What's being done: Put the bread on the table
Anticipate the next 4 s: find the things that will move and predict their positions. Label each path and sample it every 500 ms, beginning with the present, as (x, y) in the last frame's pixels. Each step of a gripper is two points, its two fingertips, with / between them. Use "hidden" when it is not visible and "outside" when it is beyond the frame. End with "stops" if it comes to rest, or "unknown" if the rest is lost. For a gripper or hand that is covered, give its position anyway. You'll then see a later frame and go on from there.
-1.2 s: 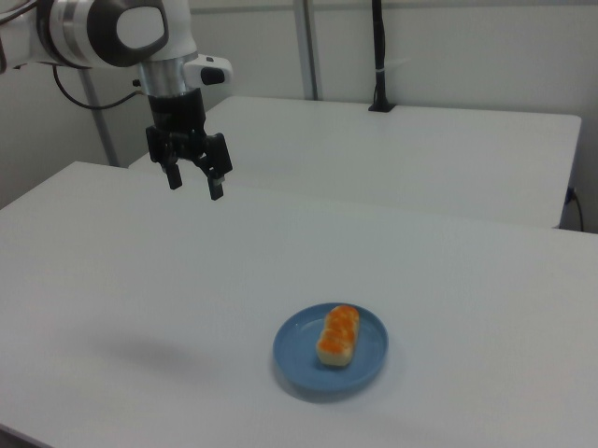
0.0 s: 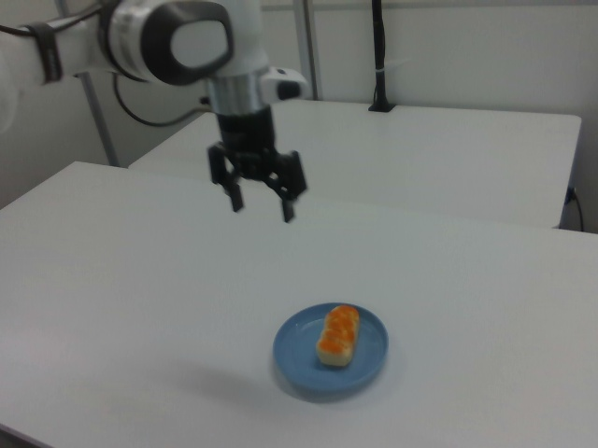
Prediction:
orange-topped bread: (338, 335) (338, 335) (340, 329) (347, 302) (356, 283) (369, 278) (382, 273) stops
gripper: (289, 219)/(242, 210) (369, 297)/(322, 293) (369, 336)/(327, 334) (359, 328)/(340, 327) (369, 264)/(349, 263) (392, 266)/(373, 266) (408, 264)/(372, 262) (371, 212)/(328, 203) (234, 184)/(197, 170)

